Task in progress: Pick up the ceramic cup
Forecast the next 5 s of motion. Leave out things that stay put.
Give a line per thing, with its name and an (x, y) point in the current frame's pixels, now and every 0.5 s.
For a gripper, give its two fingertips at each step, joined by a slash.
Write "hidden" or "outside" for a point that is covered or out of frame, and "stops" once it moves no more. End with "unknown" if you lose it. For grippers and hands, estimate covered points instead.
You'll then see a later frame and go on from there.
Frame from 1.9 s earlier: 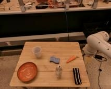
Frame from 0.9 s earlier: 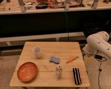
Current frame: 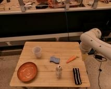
robot's right gripper: (83, 61)/(79, 49) (81, 58)/(76, 47) (78, 56)/(72, 45) (73, 52)/(66, 42) (70, 51)/(63, 41) (67, 50)/(59, 41) (63, 49)/(54, 40) (59, 48)/(50, 40) (55, 47)/(46, 40) (51, 47)/(42, 40) (49, 48)/(39, 42)

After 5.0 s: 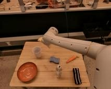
robot's right gripper: (49, 48)/(39, 42) (47, 50)/(37, 44) (46, 51)/(35, 46) (45, 53)/(35, 48) (44, 53)/(34, 49) (44, 54)/(34, 50) (45, 54)/(34, 51) (45, 55)/(35, 51) stops

